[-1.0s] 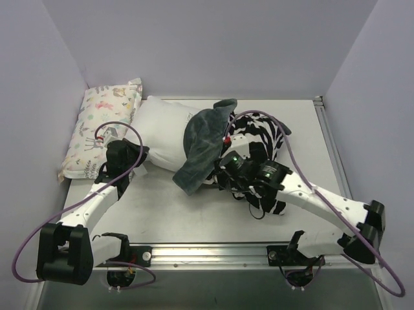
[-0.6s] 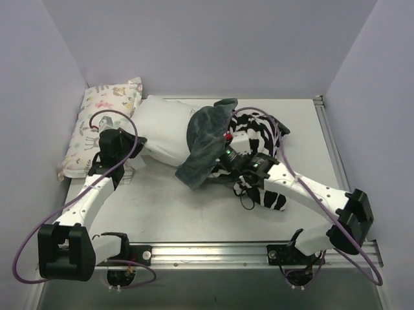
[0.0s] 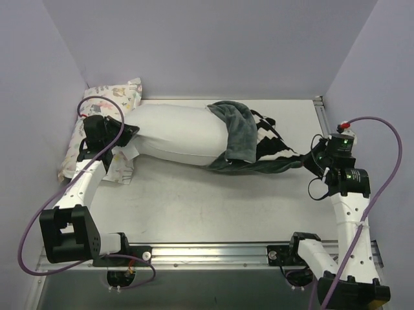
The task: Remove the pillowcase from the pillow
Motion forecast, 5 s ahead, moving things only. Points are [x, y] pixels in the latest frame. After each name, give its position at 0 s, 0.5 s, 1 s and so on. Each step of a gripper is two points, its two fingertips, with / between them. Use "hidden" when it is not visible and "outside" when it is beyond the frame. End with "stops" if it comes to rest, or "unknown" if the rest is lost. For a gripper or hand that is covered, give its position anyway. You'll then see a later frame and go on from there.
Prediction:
white pillow: [191, 135] [193, 142] [193, 147] [191, 151] [189, 155] [191, 156] [194, 158] [193, 160] [197, 161] [204, 162] [205, 168]
zebra-print pillowcase with grey lining: [252, 142] [246, 148] [244, 152] [246, 159] [246, 164] [248, 165] [260, 170] [254, 174] [254, 174] [259, 173] [261, 179]
robot's left gripper: [136, 127]/[136, 127] [139, 138]/[149, 128] [178, 121]/[198, 115] [196, 157]/[196, 157] [202, 158]/[202, 158] [201, 160]/[201, 160] [200, 165]/[200, 165] [190, 167]/[194, 165] [177, 132]/[194, 121] [197, 139]/[205, 129] [198, 148]/[198, 148]
robot's right gripper: [303, 159]/[304, 160] [252, 172]/[265, 173] [261, 145]/[286, 150] [254, 132]/[276, 139] [232, 134]/[253, 137] [264, 133]/[265, 133] [300, 136]/[300, 137] [269, 141]/[270, 141] [268, 123]/[269, 123] [269, 124]/[270, 124] [282, 129]/[301, 134]

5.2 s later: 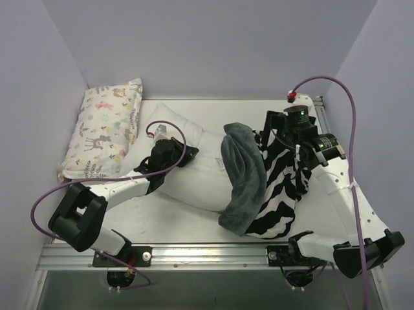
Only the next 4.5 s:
white pillow: [204, 170] [206, 174] [208, 174] [192, 148] [191, 154] [195, 156] [197, 158] stops
zebra-print pillowcase with grey lining: [263, 180] [265, 184] [272, 178] [279, 157] [290, 156] [316, 154] [316, 158] [301, 172] [293, 182] [295, 182]
robot's left gripper: [197, 150]/[197, 150] [196, 151]/[196, 151] [184, 149]/[184, 149] [147, 132]/[147, 132] [151, 137]/[151, 137] [157, 137]/[157, 137] [165, 138]/[165, 138] [170, 141]/[170, 141] [167, 149]/[176, 144] [166, 162]/[180, 162]
robot's right gripper: [265, 135]/[290, 138] [253, 145]/[255, 145] [285, 127]/[285, 127] [321, 108]/[322, 109] [324, 109]/[325, 110] [359, 101]/[359, 102] [361, 100]/[362, 100] [308, 147]/[313, 151] [289, 146]/[311, 159] [238, 165]/[262, 163]

